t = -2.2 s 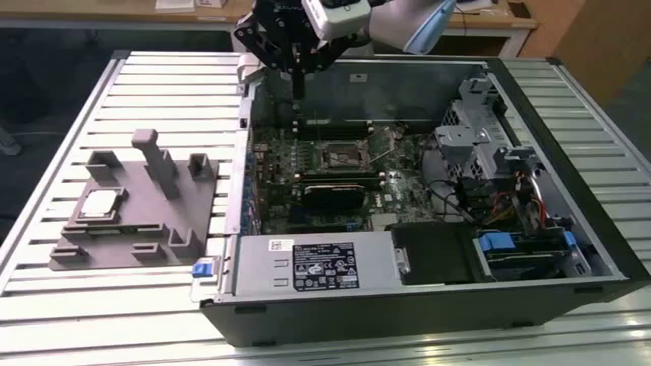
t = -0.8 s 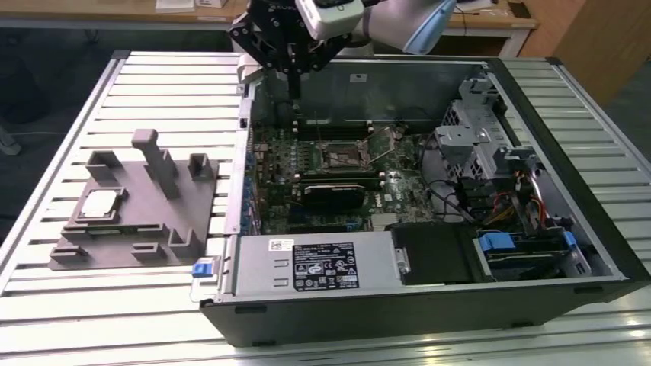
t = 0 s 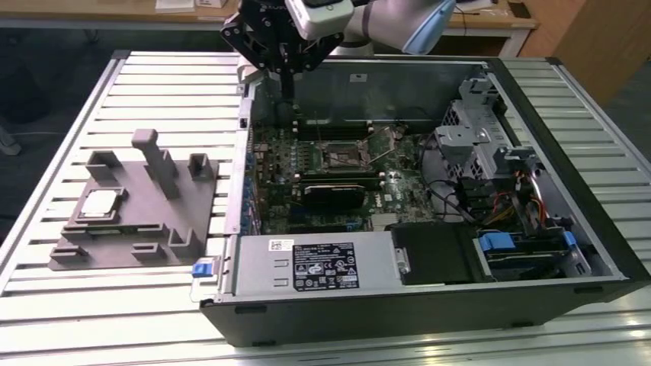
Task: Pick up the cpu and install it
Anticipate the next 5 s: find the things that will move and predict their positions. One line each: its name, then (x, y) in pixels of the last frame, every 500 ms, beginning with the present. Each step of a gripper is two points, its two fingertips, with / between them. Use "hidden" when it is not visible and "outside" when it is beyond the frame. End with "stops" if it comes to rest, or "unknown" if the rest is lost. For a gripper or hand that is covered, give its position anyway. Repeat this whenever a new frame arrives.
gripper: (290, 104)/(290, 104) (288, 104)/(287, 104) (286, 104)/(286, 104) (285, 104)/(284, 104) (283, 104)/(283, 104) (280, 104)/(279, 104) (275, 104)/(275, 104) (271, 104)/(271, 104) (267, 104)/(266, 104) (262, 104)/(261, 104) (258, 104)/(257, 104)

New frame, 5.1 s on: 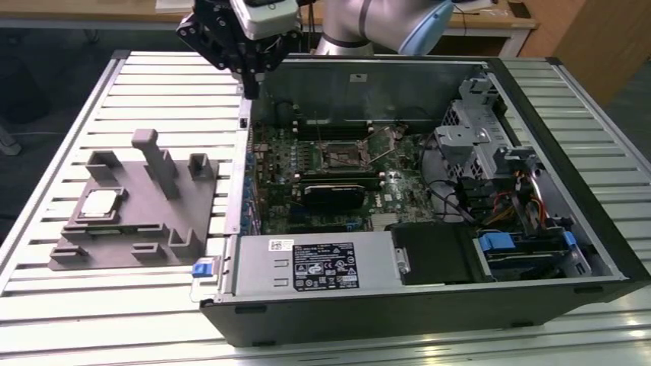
gripper: (257, 104)/(256, 104) (253, 104)/(253, 104) (249, 105)/(249, 105) (245, 105)/(245, 105) (242, 105)/(241, 105) (236, 105)/(236, 105) (230, 105)/(230, 105) (224, 106)/(224, 106) (219, 106)/(219, 106) (214, 106)/(214, 106) (209, 107)/(208, 107)

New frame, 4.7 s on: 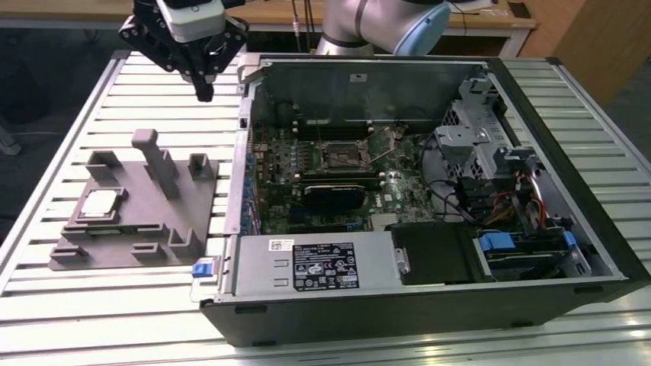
gripper: (212, 107)/(212, 107) (206, 107)/(206, 107) (200, 108)/(200, 108) (196, 108)/(195, 108) (192, 108)/(192, 108) (188, 108)/(187, 108) (183, 109)/(183, 109) (179, 109)/(179, 109) (175, 110)/(174, 110) (170, 110)/(170, 110) (165, 110)/(165, 110)

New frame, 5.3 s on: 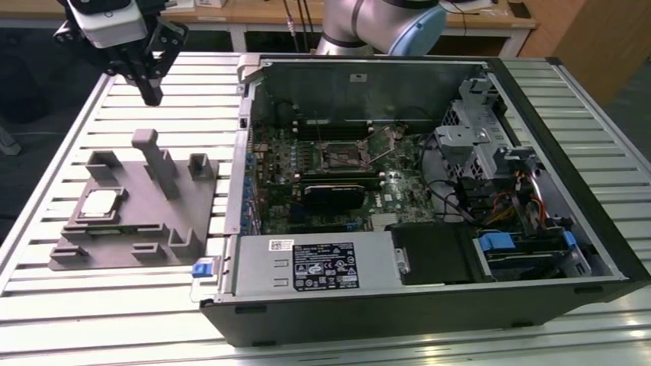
gripper: (162, 111)/(162, 111) (157, 111)/(156, 111) (152, 111)/(151, 111) (147, 112)/(146, 112) (141, 112)/(141, 112) (135, 114)/(135, 114) (131, 116)/(131, 116) (128, 119)/(128, 119) (126, 121)/(126, 121) (124, 124)/(124, 124) (122, 126)/(122, 126)

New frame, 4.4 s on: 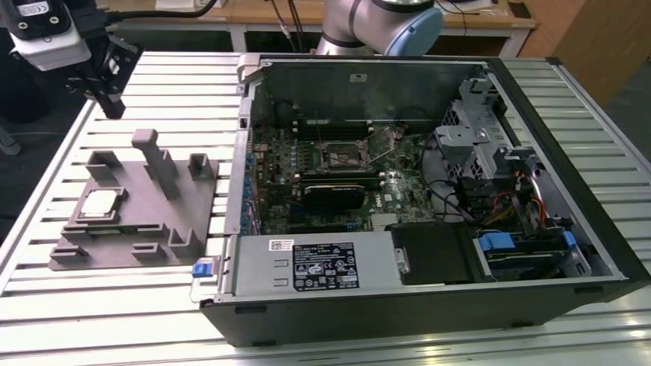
gripper: (125, 123)/(124, 123) (123, 126)/(122, 126) (121, 128)/(120, 128) (119, 130)/(118, 130) (117, 131)/(116, 131) (115, 133)/(114, 133) (113, 134)/(113, 134) (111, 137)/(111, 137) (108, 140)/(108, 140) (105, 142)/(105, 142) (102, 145)/(102, 145)

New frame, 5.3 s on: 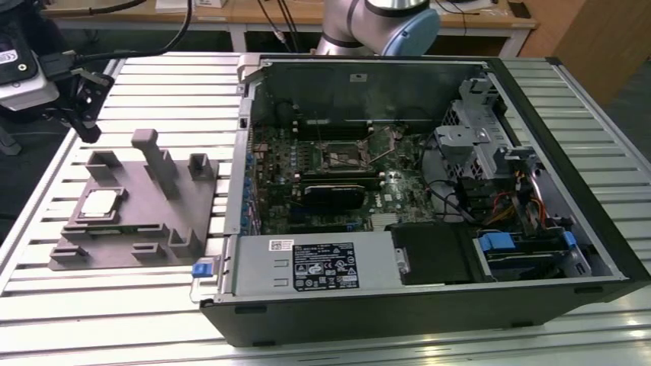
gripper: (101, 146)/(101, 146) (99, 149)/(98, 149) (97, 151)/(97, 151) (98, 154)/(97, 154) (98, 155)/(98, 155) (99, 156)/(99, 156) (100, 157)/(99, 157) (101, 159)/(100, 159) (102, 160)/(101, 160) stops

